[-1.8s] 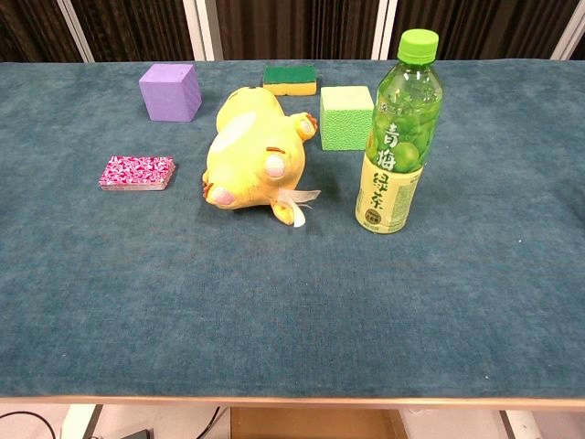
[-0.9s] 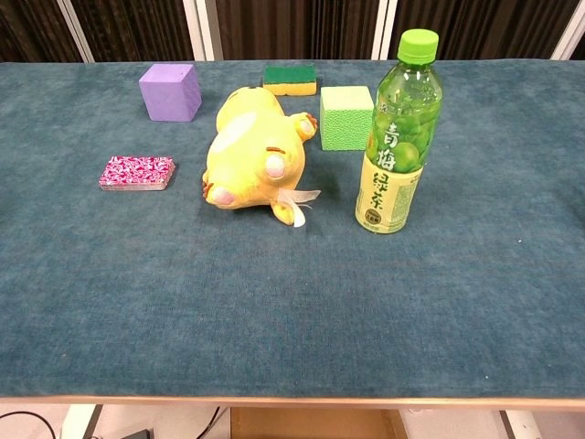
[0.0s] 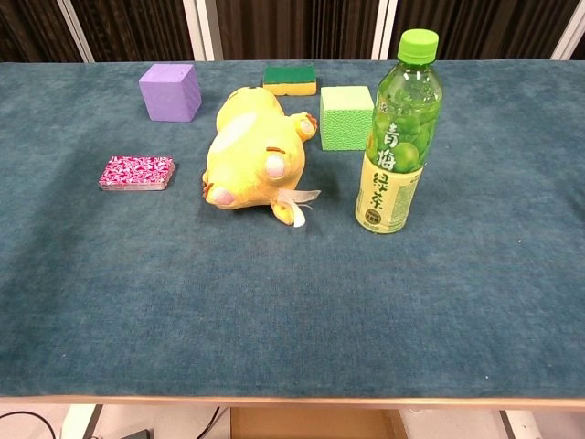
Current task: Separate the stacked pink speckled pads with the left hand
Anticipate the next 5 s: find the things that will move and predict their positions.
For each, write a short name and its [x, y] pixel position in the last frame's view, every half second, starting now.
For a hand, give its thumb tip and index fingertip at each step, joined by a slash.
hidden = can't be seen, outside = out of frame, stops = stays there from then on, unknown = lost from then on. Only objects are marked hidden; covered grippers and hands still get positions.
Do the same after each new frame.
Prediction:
pink speckled pad: [137, 171] [137, 171] [137, 171] [137, 171] [137, 171] [137, 171] [137, 171] [138, 171] [136, 168] [130, 164] [117, 168]
five-fingered robot hand: outside [81, 151]/[116, 99] [112, 175]/[140, 129] [127, 184]/[150, 144] [131, 189]/[152, 153] [133, 189]/[151, 157] [133, 189]/[149, 158] [135, 187]/[151, 158] [134, 186]/[150, 155] [127, 180]/[144, 151] [114, 186]/[134, 155]

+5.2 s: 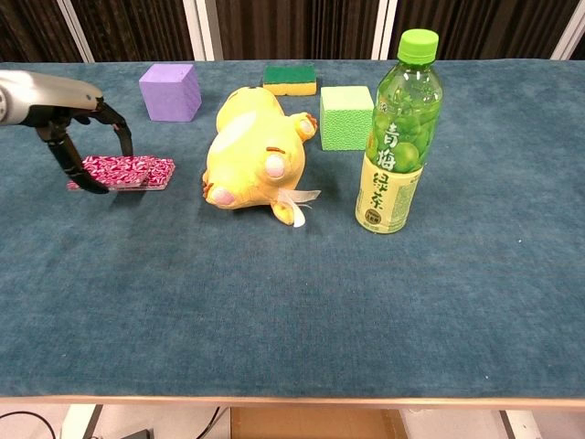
pink speckled pad: [111, 173] [83, 205] [100, 218] [104, 227] stops
five-fingered robot hand: [107, 191]/[129, 158] [79, 227]/[104, 188] [95, 239]/[119, 201] [92, 241]/[121, 197] [92, 201]/[118, 159] [109, 179]/[131, 141] [124, 183]/[143, 147] [131, 188]/[148, 153] [133, 190]/[149, 157] stops

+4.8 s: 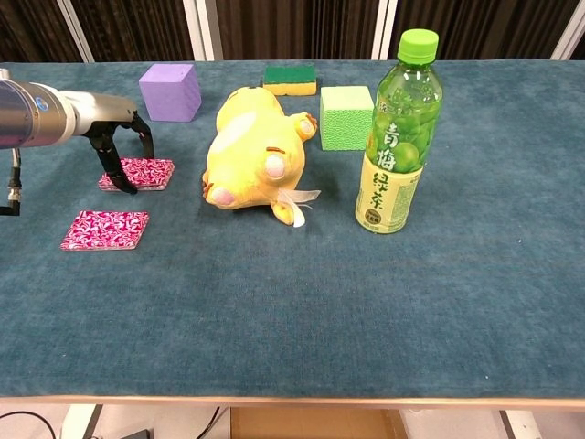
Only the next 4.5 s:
pink speckled pad: [136, 174] [133, 169] [132, 166] [151, 147] [170, 142] [176, 140] [178, 143] [180, 147] stops
five-fingered robot hand: [136, 191]/[150, 160] [133, 186]/[147, 155] [131, 181]/[146, 152] [152, 162]/[165, 134] [171, 157]/[183, 129] [178, 154]/[188, 128] [177, 153]/[189, 123] [169, 149]/[185, 115] [157, 142]/[176, 108] outside

